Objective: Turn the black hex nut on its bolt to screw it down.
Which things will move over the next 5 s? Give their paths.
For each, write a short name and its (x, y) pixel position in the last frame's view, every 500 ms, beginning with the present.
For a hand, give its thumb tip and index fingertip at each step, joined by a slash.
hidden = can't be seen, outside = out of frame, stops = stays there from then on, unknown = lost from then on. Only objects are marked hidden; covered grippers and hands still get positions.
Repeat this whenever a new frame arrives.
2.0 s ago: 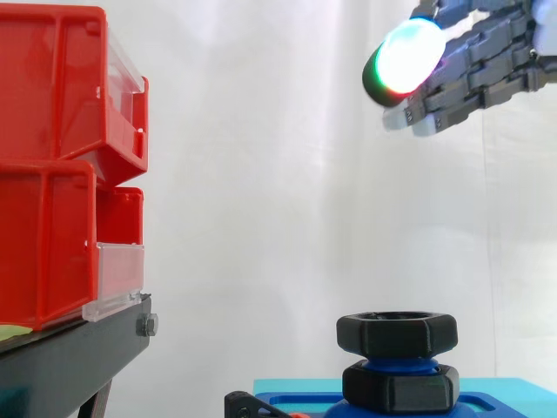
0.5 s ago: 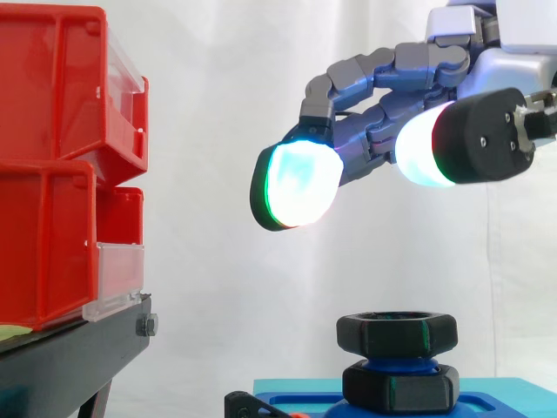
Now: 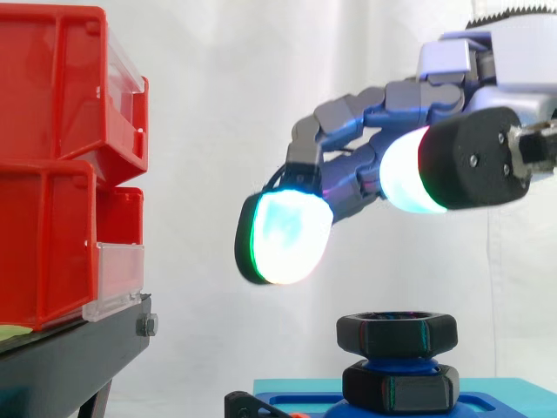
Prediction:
black hex nut: (397, 335) (397, 335) (398, 335) (404, 335) (410, 335) (408, 338) stops
robot hand with glowing fingertips: (384, 174)/(278, 278) (371, 255)/(280, 348) (372, 276)/(308, 360) (376, 275)/(321, 357) (374, 233)/(326, 352) (378, 240)/(338, 344) (381, 220)/(352, 317) (354, 168)/(311, 281) (344, 164)/(278, 296) (351, 168)/(278, 313) (370, 197)/(306, 340)

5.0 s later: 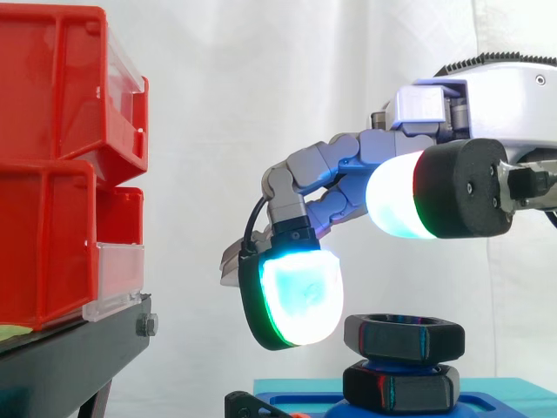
robot hand with glowing fingertips: (370, 197)/(306, 340) (368, 225)/(314, 352) (373, 230)/(324, 347) (388, 242)/(346, 341) (393, 225)/(349, 318) (362, 165)/(314, 270) (359, 159)/(306, 286) (368, 230)/(313, 351) (370, 262)/(319, 378) (368, 269)/(323, 379) (370, 266)/(323, 363)

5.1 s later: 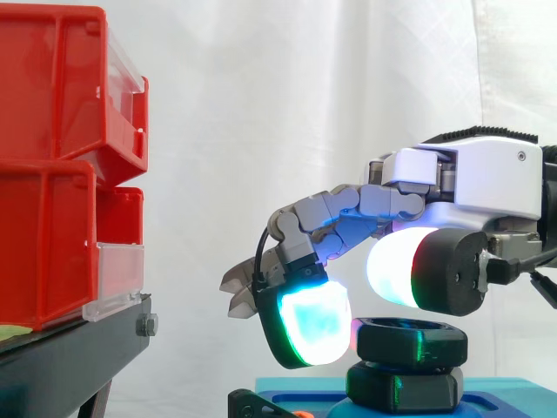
robot hand with glowing fingertips: (371, 265)/(323, 360) (387, 262)/(343, 347) (366, 196)/(299, 290) (367, 172)/(264, 296) (350, 230)/(264, 350) (348, 230)/(290, 350) (362, 252)/(307, 368) (377, 268)/(319, 372) (391, 266)/(336, 357) (391, 243)/(340, 327) (354, 178)/(272, 278)

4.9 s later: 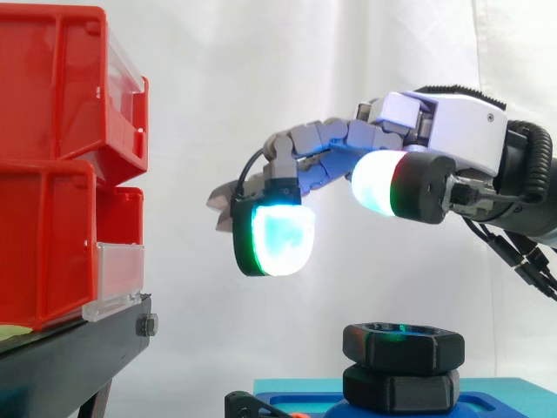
robot hand with glowing fingertips: (355, 179)/(279, 272) (350, 174)/(241, 301) (367, 235)/(273, 374) (386, 254)/(322, 384) (392, 258)/(328, 371) (404, 258)/(330, 353) (410, 251)/(338, 343) (403, 238)/(321, 344) (396, 224)/(303, 345) (440, 263)/(338, 402) (439, 271)/(339, 407)

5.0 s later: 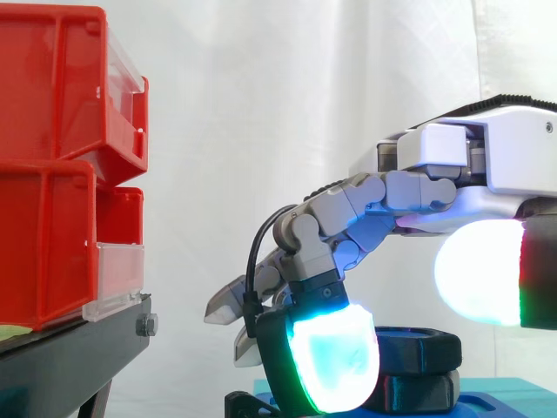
robot hand with glowing fingertips: (439, 271)/(339, 407) (437, 272)/(331, 394) (435, 274)/(324, 381) (433, 272)/(321, 372) (435, 292)/(319, 368) (454, 340)/(318, 368) (470, 379)/(317, 370) (473, 391)/(317, 371) (469, 374)/(315, 369) (463, 345)/(313, 365) (455, 277)/(307, 327)

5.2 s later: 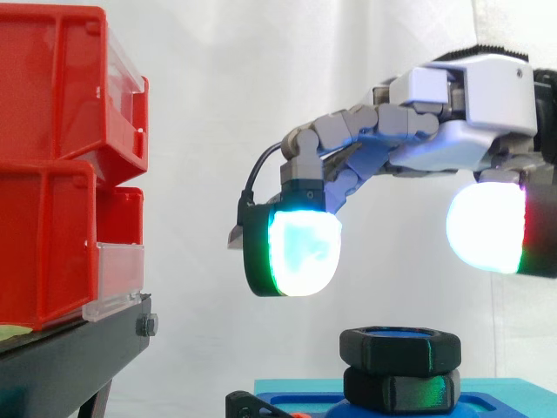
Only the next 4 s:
robot hand with glowing fingertips: (451, 227)/(303, 291) (536, 211)/(402, 282) (555, 205)/(444, 262) (555, 199)/(468, 238) (555, 206)/(477, 233) (555, 226)/(466, 251) stops

